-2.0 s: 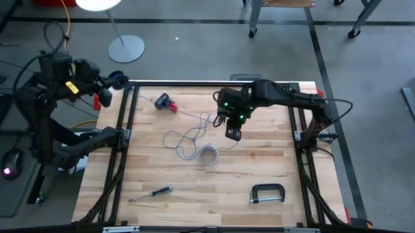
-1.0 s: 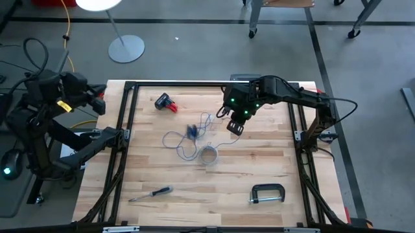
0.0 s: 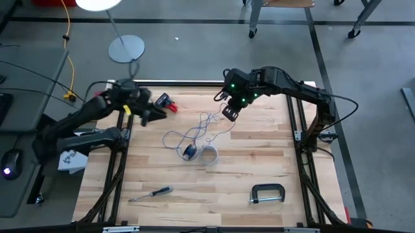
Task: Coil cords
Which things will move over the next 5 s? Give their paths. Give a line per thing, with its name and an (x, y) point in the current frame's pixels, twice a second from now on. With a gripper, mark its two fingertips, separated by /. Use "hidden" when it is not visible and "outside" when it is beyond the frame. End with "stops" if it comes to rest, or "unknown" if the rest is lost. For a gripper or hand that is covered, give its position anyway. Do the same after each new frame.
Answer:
black wire spool: (190, 152) (190, 152) (190, 152) (190, 152) (190, 152) (191, 153) (191, 152) (182, 144) (173, 136) (161, 121) (151, 88)
thin blue cord: (197, 135) (197, 134) (198, 134) (198, 134) (198, 134) (198, 134) (198, 133) (197, 132) (197, 132) (193, 134) (188, 136)
robot's left gripper: (166, 115)/(167, 117) (189, 137)/(191, 140) (189, 151)/(193, 153) (191, 152)/(195, 154) (189, 154)/(193, 156) (188, 151)/(192, 153) (190, 154)/(194, 156) (192, 152)/(192, 152) (181, 140)/(181, 140) (154, 126)/(154, 126) (147, 89)/(147, 89)
robot's right gripper: (229, 108)/(229, 108) (229, 106)/(229, 106) (229, 105)/(229, 105) (228, 105)/(228, 105) (225, 104)/(225, 104) (225, 104)/(225, 104) (224, 104)/(224, 104) (222, 104)/(222, 104) (227, 97)/(227, 97) (228, 101)/(230, 97) (187, 102)/(189, 95)

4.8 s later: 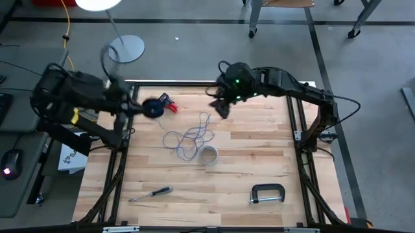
black wire spool: (153, 108) (147, 59) (172, 51) (175, 47) (177, 43) (169, 39) (142, 44) (157, 74) (177, 96) (185, 107) (195, 89)
thin blue cord: (189, 137) (185, 135) (185, 131) (185, 130) (185, 129) (185, 128) (186, 127) (189, 131) stops
robot's left gripper: (148, 110)/(148, 110) (142, 66)/(142, 66) (165, 57)/(165, 57) (169, 55)/(169, 55) (173, 51)/(173, 51) (170, 47)/(170, 47) (133, 49)/(133, 49) (153, 80)/(153, 80) (171, 93)/(171, 93) (175, 108)/(175, 108) (185, 90)/(185, 90)
robot's right gripper: (210, 105)/(214, 99) (175, 93)/(177, 84) (175, 82)/(179, 73) (174, 88)/(176, 79) (173, 88)/(174, 79) (173, 86)/(173, 85) (183, 96)/(183, 96) (190, 91)/(190, 91) (193, 92)/(193, 92) (193, 84)/(193, 84) (192, 81)/(192, 81)

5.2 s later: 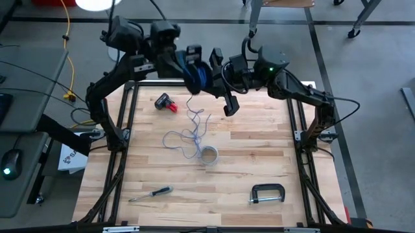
black wire spool: (198, 77) (196, 55) (191, 39) (183, 33) (179, 32) (179, 30) (180, 27) (180, 38) (181, 60) (183, 81) (196, 95)
thin blue cord: (191, 130) (191, 128) (191, 126) (190, 126) (188, 126) (189, 125) (189, 124) (190, 123) (193, 123) (195, 123) (194, 126)
robot's left gripper: (187, 76)/(187, 76) (181, 48)/(181, 48) (180, 44)/(180, 44) (174, 39)/(174, 39) (167, 36)/(167, 36) (170, 35)/(170, 35) (169, 31)/(169, 31) (168, 41)/(168, 41) (165, 60)/(165, 60) (172, 77)/(172, 77) (190, 96)/(190, 96)
robot's right gripper: (192, 84)/(192, 84) (191, 83)/(191, 83) (186, 79)/(186, 79) (186, 86)/(185, 77) (185, 88)/(185, 79) (185, 90)/(185, 83) (184, 88)/(184, 87) (196, 91)/(196, 91) (203, 82)/(203, 82) (208, 67)/(208, 67) (197, 65)/(197, 65)

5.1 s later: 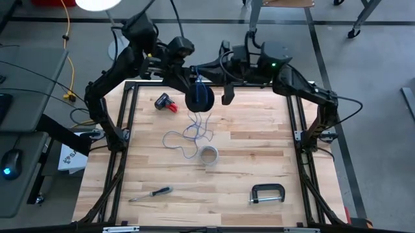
black wire spool: (200, 98) (198, 71) (184, 45) (175, 32) (173, 27) (174, 28) (174, 29) (175, 28) (177, 27) (176, 44) (180, 75)
robot's left gripper: (190, 94)/(190, 94) (186, 70)/(186, 70) (168, 37)/(168, 37) (163, 28)/(163, 28) (161, 27)/(161, 27) (162, 28)/(162, 28) (162, 28)/(162, 28) (163, 28)/(163, 28) (163, 24)/(163, 24) (168, 44)/(168, 45) (173, 78)/(173, 78)
robot's right gripper: (194, 68)/(194, 68) (184, 79)/(184, 79) (184, 77)/(184, 77) (181, 80)/(181, 74) (179, 82)/(180, 76) (179, 83)/(180, 76) (182, 74)/(185, 67) (179, 77)/(182, 70) (182, 77)/(182, 76) (202, 86)/(202, 86) (206, 72)/(206, 72)

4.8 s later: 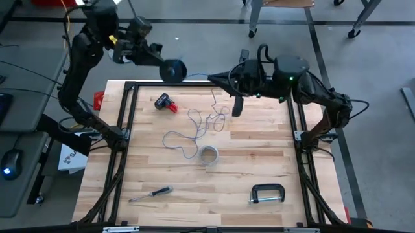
black wire spool: (173, 71) (189, 80) (206, 89) (192, 75) (190, 69) (183, 61) (180, 55) (181, 53) (182, 51) (182, 48) (182, 31)
thin blue cord: (198, 122) (196, 125) (195, 128) (194, 126) (191, 125) (189, 124) (188, 122) stops
robot's left gripper: (166, 66)/(166, 66) (188, 90)/(188, 90) (195, 83)/(195, 83) (182, 68)/(182, 68) (178, 62)/(178, 62) (172, 54)/(172, 54) (168, 51)/(168, 51) (169, 49)/(169, 49) (169, 47)/(169, 47) (170, 47)/(170, 47) (169, 25)/(169, 25)
robot's right gripper: (208, 77)/(208, 77) (199, 69)/(199, 69) (191, 79)/(191, 79) (190, 75)/(191, 70) (185, 83)/(187, 74) (184, 86)/(185, 80) (184, 81)/(185, 77) (184, 82)/(185, 78) (184, 82)/(185, 78) (184, 81)/(185, 79) (184, 90)/(184, 89)

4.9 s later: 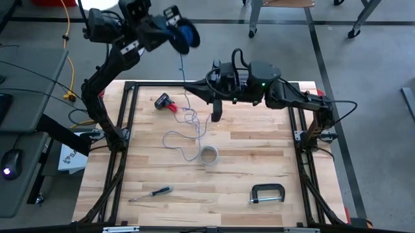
black wire spool: (184, 36) (178, 13) (164, 19) (177, 26) (186, 32) (191, 35) (191, 35) (185, 48) (179, 60) (181, 80) (191, 104)
thin blue cord: (189, 120) (187, 119) (188, 117) (188, 120) (190, 121) (192, 122) (193, 122) (194, 122) (195, 123) (195, 125) (195, 127)
robot's left gripper: (170, 34)/(170, 34) (167, 13)/(167, 13) (152, 18)/(151, 18) (165, 26)/(165, 26) (179, 33)/(179, 33) (179, 33)/(179, 33) (179, 33)/(179, 33) (179, 30)/(179, 30) (174, 37)/(174, 37) (172, 74)/(172, 74) (191, 101)/(191, 101)
robot's right gripper: (184, 87)/(184, 87) (185, 96)/(185, 96) (193, 87)/(193, 87) (186, 80)/(188, 72) (184, 82)/(186, 72) (184, 81)/(185, 75) (184, 79)/(185, 73) (184, 78)/(184, 78) (195, 92)/(195, 92) (201, 84)/(201, 84) (199, 80)/(199, 80)

